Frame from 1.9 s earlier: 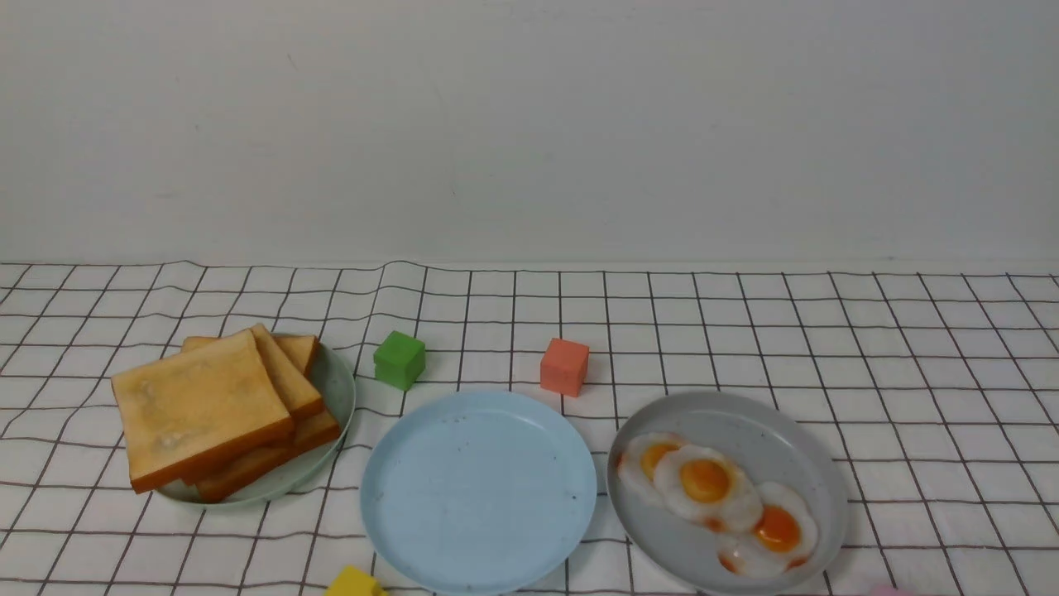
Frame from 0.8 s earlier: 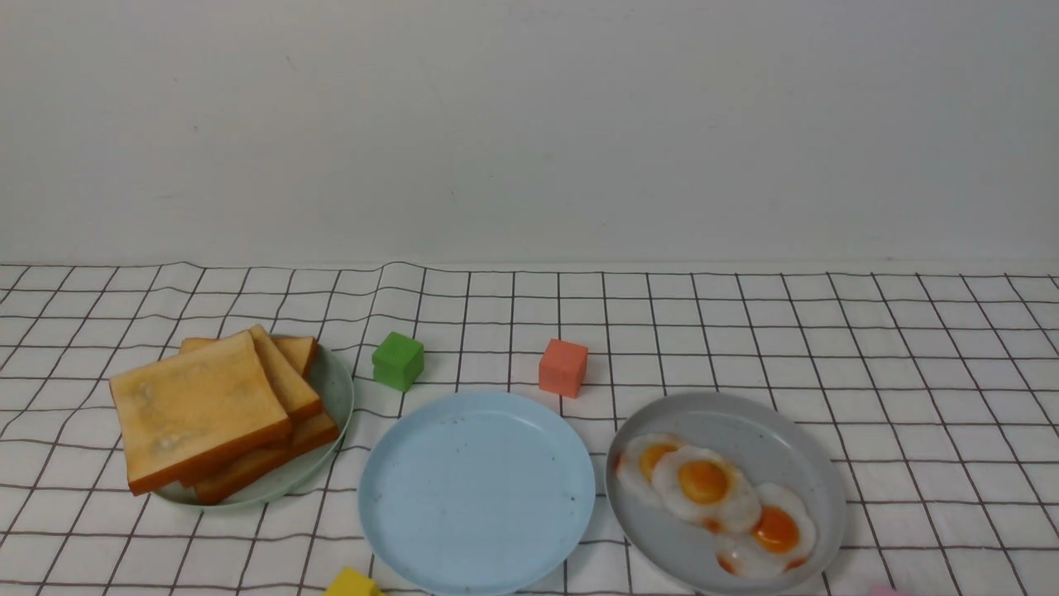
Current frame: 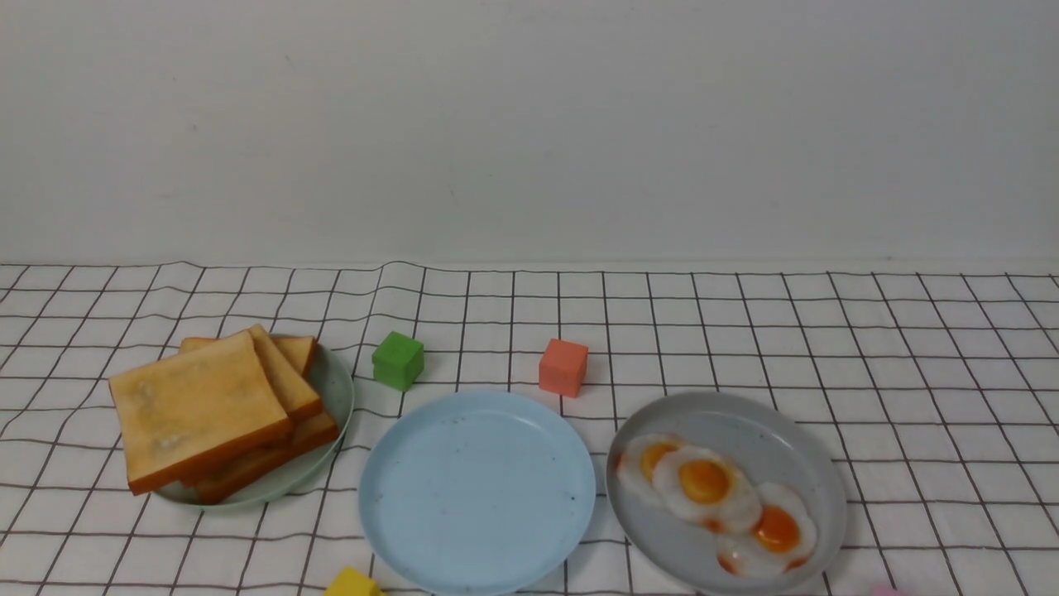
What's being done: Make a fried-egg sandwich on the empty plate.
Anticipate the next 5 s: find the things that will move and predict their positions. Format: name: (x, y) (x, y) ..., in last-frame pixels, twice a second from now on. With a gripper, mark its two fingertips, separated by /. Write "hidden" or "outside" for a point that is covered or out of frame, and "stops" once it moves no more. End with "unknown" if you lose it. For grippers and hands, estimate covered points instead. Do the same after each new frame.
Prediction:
toast slice: (200, 409) (200, 409) (200, 409) (200, 409) (198, 411) (194, 413) (221, 353) (435, 421) (483, 456) (478, 474) (475, 485)
robot's left gripper: outside outside (95, 415)/(137, 393) (62, 439)/(101, 411) (101, 441)/(149, 410) (127, 438)/(146, 426) (118, 366)/(121, 364) (409, 402)/(412, 402) (417, 468)/(433, 464) (391, 381)/(461, 382) (382, 432)/(392, 439)
robot's right gripper: outside outside (928, 406)/(965, 398) (802, 455)/(828, 431) (797, 455)/(823, 430) (802, 471)/(827, 446) (821, 476)/(845, 448) (821, 476)/(846, 448) (821, 463)/(847, 435) (815, 436)/(849, 412) (774, 397)/(818, 382)

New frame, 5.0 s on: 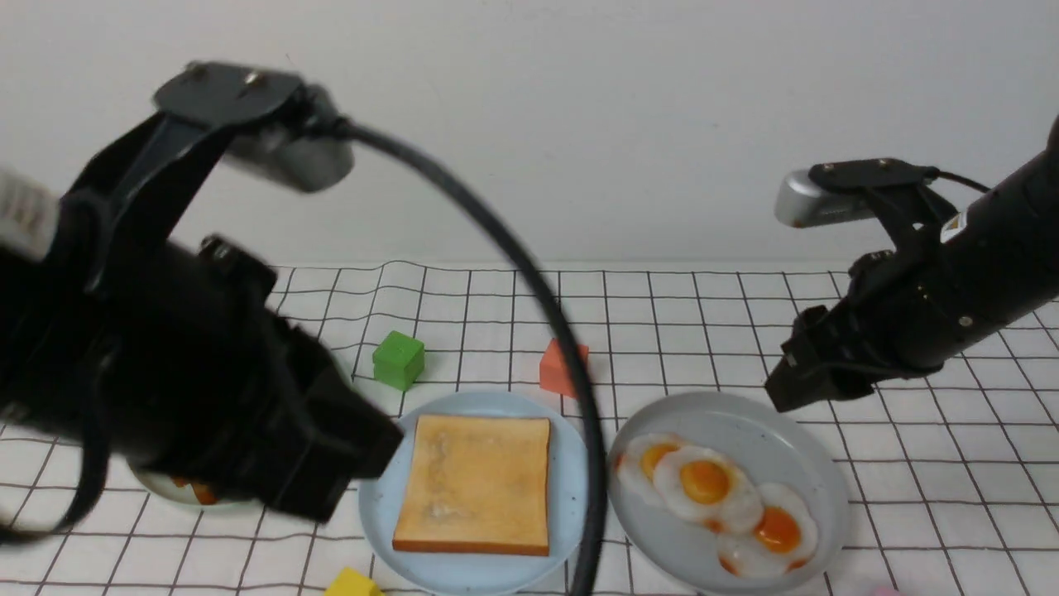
fried egg: (707, 488) (707, 488) (703, 489) (700, 490) (644, 480) (552, 464) (478, 451) stops
toast slice: hidden (227, 404) (227, 404) (227, 404) (227, 404) (227, 404) (227, 404) (227, 404) (227, 404) (227, 404) (249, 406)
robot's left gripper: (382, 432)/(392, 439) (270, 507)/(270, 507) (271, 509)/(271, 509) (266, 509)/(267, 510) (262, 516)/(264, 517) (180, 555)/(185, 556) (79, 561)/(86, 563) (125, 364)/(134, 364) (161, 426)/(167, 423) (114, 441)/(155, 410) (159, 449)/(186, 426)
robot's right gripper: (774, 397)/(818, 382) (732, 450)/(761, 438) (710, 471)/(733, 464) (720, 473)/(721, 473) (714, 429)/(715, 429) (540, 423)/(541, 423) (494, 414)/(507, 409) (563, 276)/(605, 238) (775, 378)/(800, 303) (862, 498)/(869, 448) (860, 513)/(865, 459)

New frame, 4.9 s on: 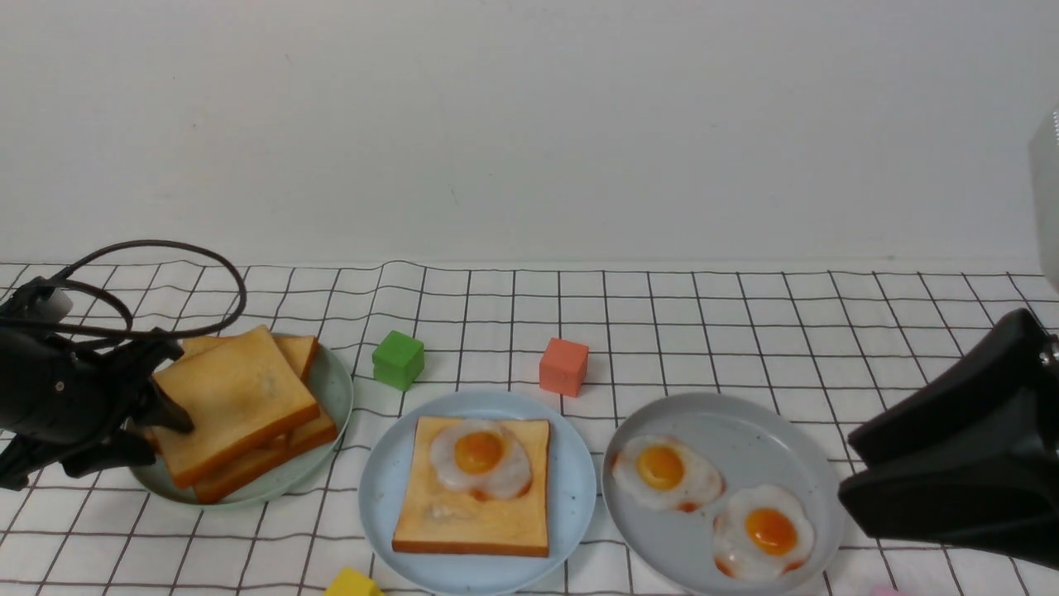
toast slice: (227, 404) (340, 412) (452, 420) (476, 455) stops
robot's left gripper: (153, 452)/(187, 424) (158, 435)/(175, 423) (389, 408)/(404, 404) (412, 471)/(426, 468) (382, 438)/(440, 429) (405, 348)/(419, 346) outside outside outside outside outside
robot's right gripper: (861, 509)/(867, 456) (878, 517)/(884, 463) (892, 516)/(898, 460) (898, 525)/(904, 470) (908, 510)/(917, 463) (993, 548)/(993, 548) outside outside stops

